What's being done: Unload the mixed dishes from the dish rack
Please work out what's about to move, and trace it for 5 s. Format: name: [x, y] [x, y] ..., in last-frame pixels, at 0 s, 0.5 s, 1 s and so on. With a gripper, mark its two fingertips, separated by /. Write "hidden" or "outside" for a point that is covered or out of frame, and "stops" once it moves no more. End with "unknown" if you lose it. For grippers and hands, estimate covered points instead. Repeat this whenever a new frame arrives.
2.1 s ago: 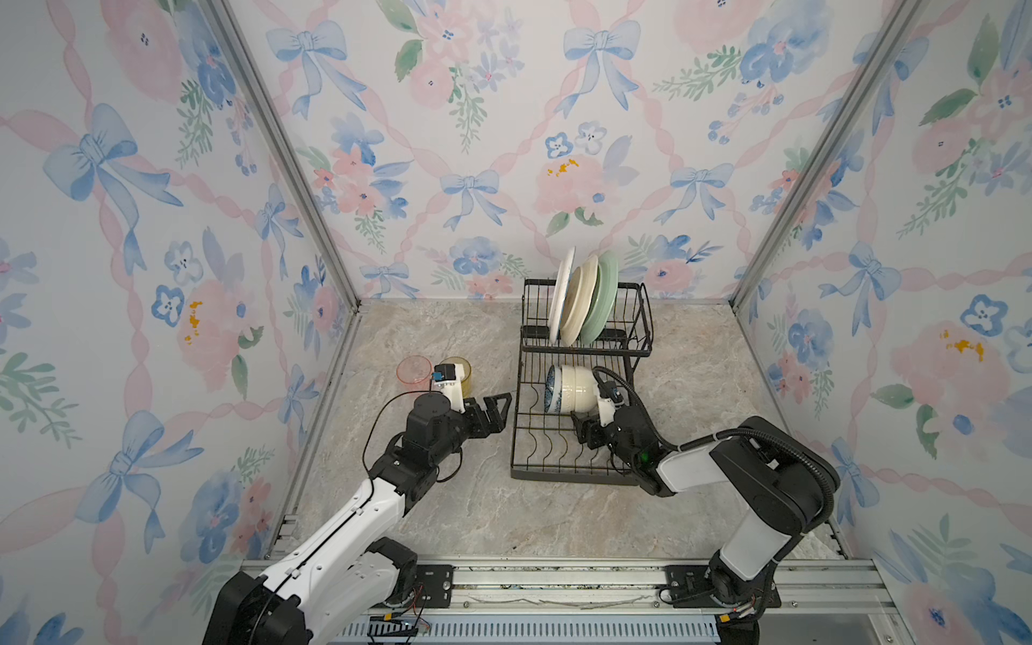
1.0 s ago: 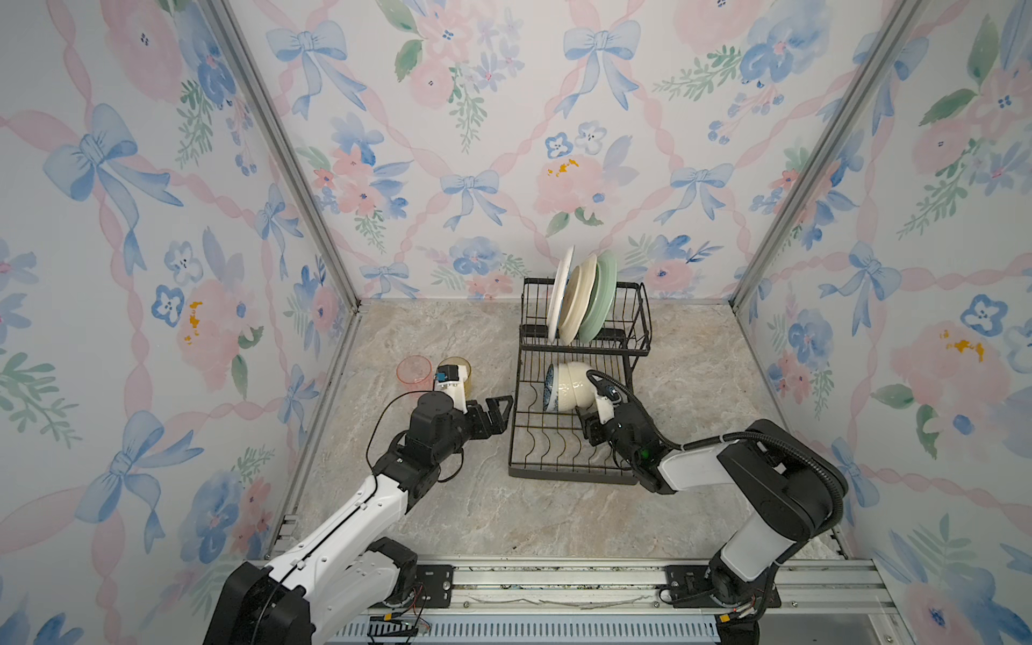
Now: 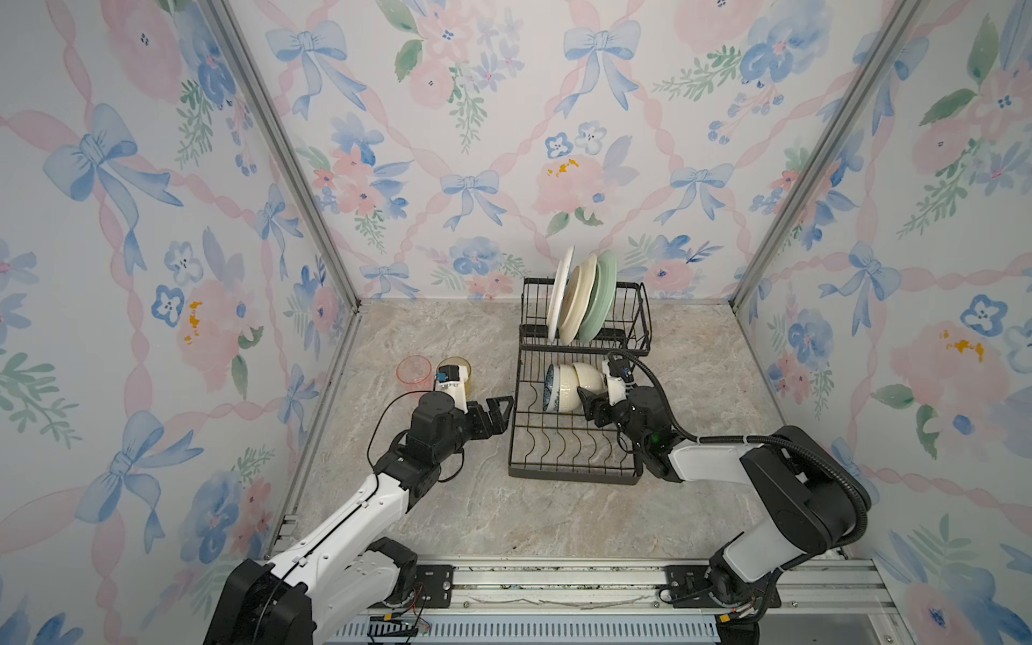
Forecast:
robot's left gripper: [479, 405]/[512, 400] [479, 405]/[512, 400] [479, 405]/[512, 401] [480, 405]/[512, 401] [480, 405]/[512, 401] [480, 405]/[512, 400] [480, 406]/[513, 401] [480, 406]/[513, 401] [480, 406]/[513, 401] [497, 406]/[530, 403] [522, 399]/[555, 397]
robot's right gripper: [579, 389]/[605, 380] [583, 380]/[601, 374] [586, 389]/[605, 383] [582, 393]/[615, 384] [577, 403]/[610, 394] [573, 402]/[603, 393] [576, 397]/[598, 389] [577, 398]/[601, 390] [590, 398]/[615, 390] [592, 407]/[617, 399] [596, 408]/[619, 402]

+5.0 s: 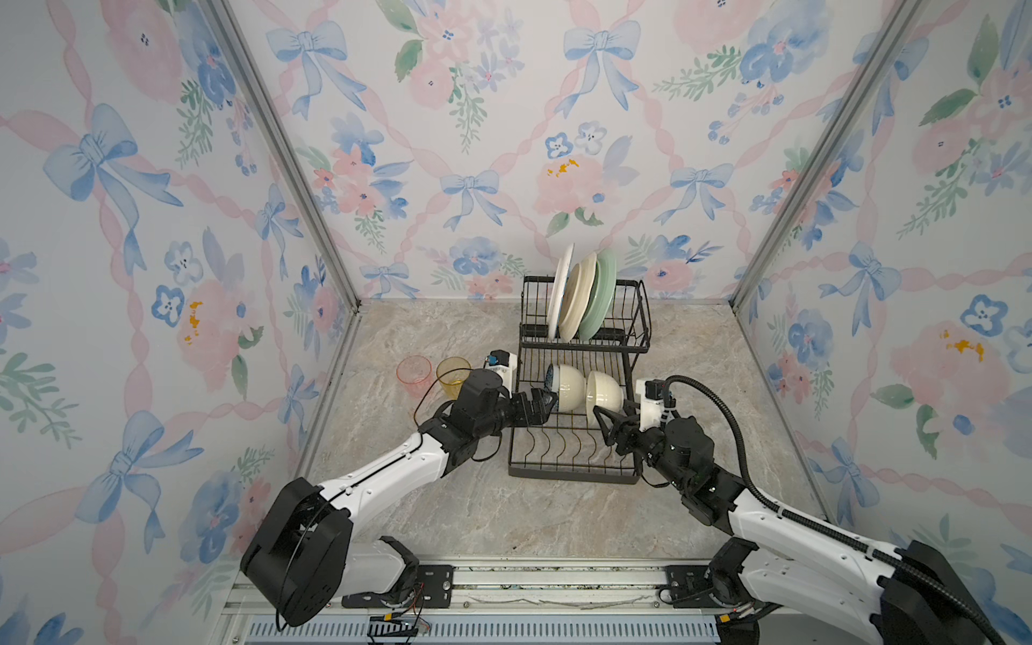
cream bowl: [605, 395] [592, 402] [595, 393] [591, 389] [585, 390] [582, 389] [585, 395] [576, 403] [537, 400] [498, 393] [478, 393]
robot's left gripper: [522, 399]/[555, 397] [541, 398]/[572, 396] [546, 400]/[577, 396] [561, 399]/[581, 394] [574, 397]/[584, 393] [577, 395]/[579, 394] [579, 400]/[581, 399] [566, 406]/[568, 405] [523, 400]/[526, 399] [466, 388]/[468, 387] [458, 396]/[461, 395]
robot's right gripper: [596, 408]/[619, 402] [586, 414]/[608, 407] [591, 408]/[611, 402] [592, 402]/[610, 397] [586, 403]/[603, 398] [586, 401]/[602, 396] [585, 403]/[608, 395] [577, 410]/[608, 395] [575, 415]/[610, 396] [593, 415]/[631, 398] [612, 421]/[650, 406]

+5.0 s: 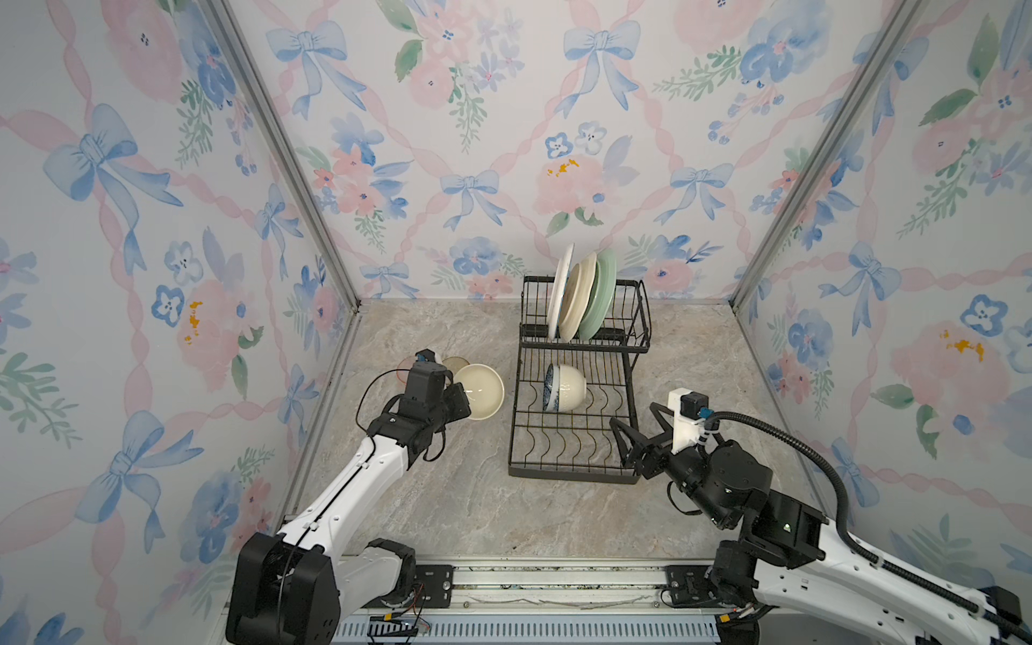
robot's left gripper: [459, 396]/[461, 395] [463, 409]/[465, 408] [462, 410]/[465, 409] [463, 414]/[467, 413] [458, 412]/[491, 405] [453, 412]/[491, 404] stops
robot's right gripper: [610, 420]/[649, 406] [621, 424]/[661, 411] [627, 420]/[668, 410] [626, 422]/[668, 413] [625, 418]/[668, 413] [619, 417]/[662, 414] [590, 412]/[628, 408] [569, 413]/[605, 405] [558, 408]/[594, 399] [560, 404]/[597, 397] [560, 400]/[597, 392]

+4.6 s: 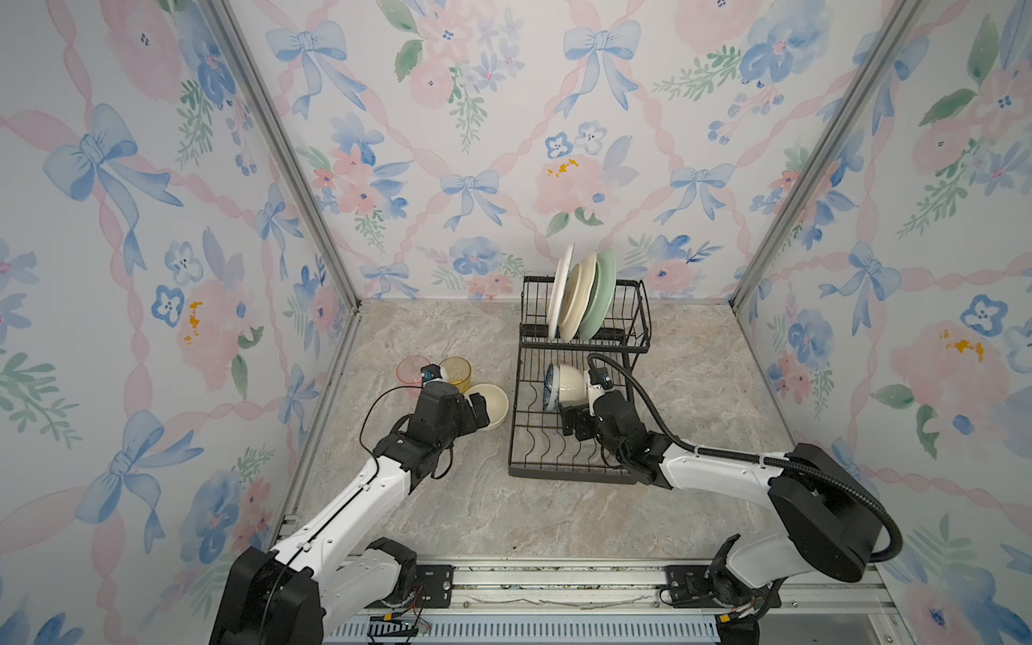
robot's left gripper: [446, 413]/[483, 401] [450, 414]/[487, 403] [453, 413]/[490, 402] [454, 413]/[491, 402] [454, 413]/[491, 403] [455, 413]/[492, 403] [456, 414]/[493, 404] [456, 414]/[493, 404] [458, 415]/[495, 405] [463, 416]/[500, 408] [484, 413]/[521, 407]

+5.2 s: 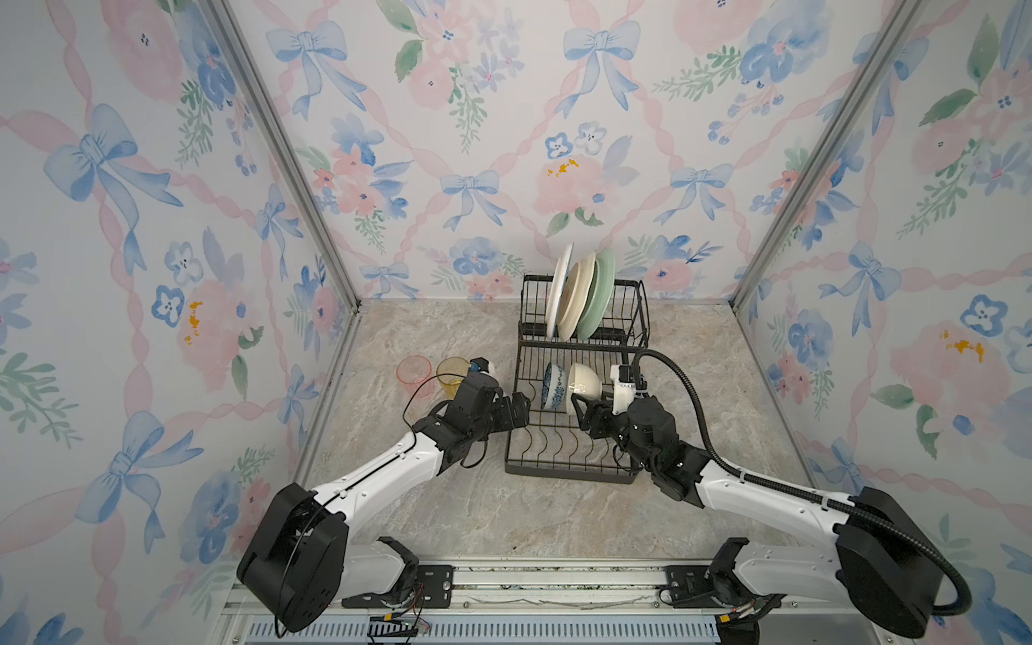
cream bowl: [584, 387] [580, 384] [574, 384] [568, 385] [563, 386] [561, 386] [561, 383] [564, 389] [536, 394] [501, 397] [485, 402]
robot's left gripper: [492, 410]/[529, 403] [514, 399]/[548, 391] [530, 399]/[562, 390] [537, 398]/[561, 391] [542, 396]/[557, 392] [546, 395]/[552, 393] [547, 390]/[548, 389] [547, 393]/[549, 393] [526, 403]/[528, 403] [481, 403]/[483, 402] [464, 410]/[465, 409]
robot's right gripper: [573, 396]/[598, 394] [574, 392]/[597, 390] [570, 394]/[592, 392] [566, 395]/[586, 393] [564, 396]/[583, 393] [562, 397]/[579, 393] [562, 396]/[579, 392] [561, 397]/[585, 392] [568, 400]/[596, 391] [579, 398]/[609, 388] [592, 403]/[623, 394]

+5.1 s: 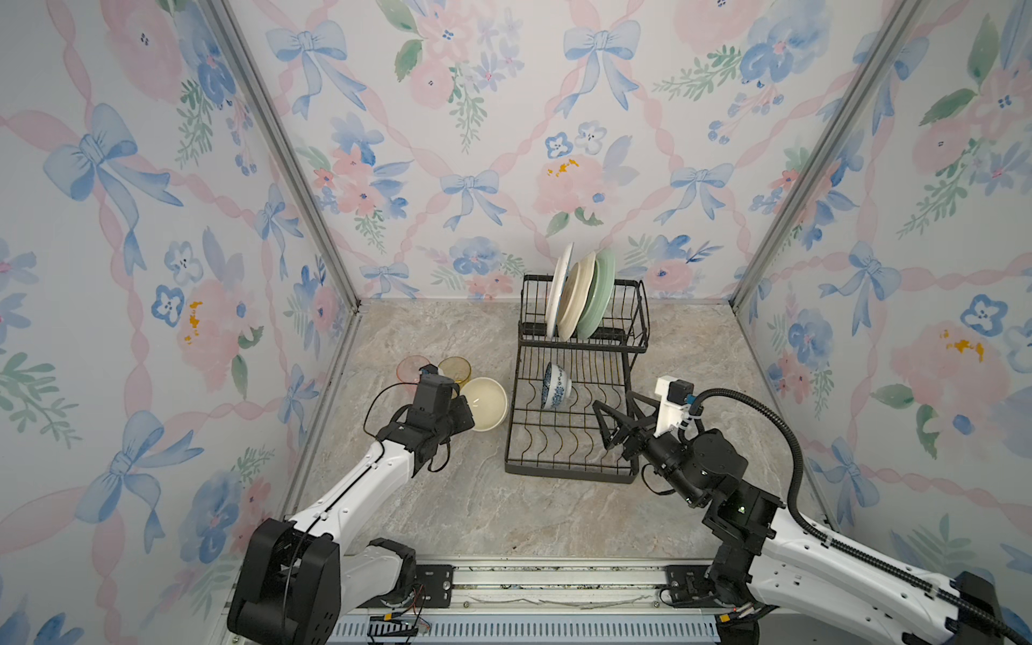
robot's left gripper: [462, 411]/[464, 410] [458, 410]/[460, 409] [462, 404]/[464, 404] [461, 404]/[468, 402] [454, 404]/[475, 397] [446, 403]/[484, 391] [455, 410]/[493, 401] [459, 415]/[496, 406] stops
robot's right gripper: [595, 404]/[626, 394] [604, 409]/[636, 398] [608, 411]/[641, 401] [614, 409]/[647, 401] [615, 411]/[648, 403] [605, 414]/[640, 410] [584, 420]/[619, 417] [571, 416]/[607, 414] [554, 406]/[591, 405] [546, 401]/[582, 400] [543, 397]/[579, 398]

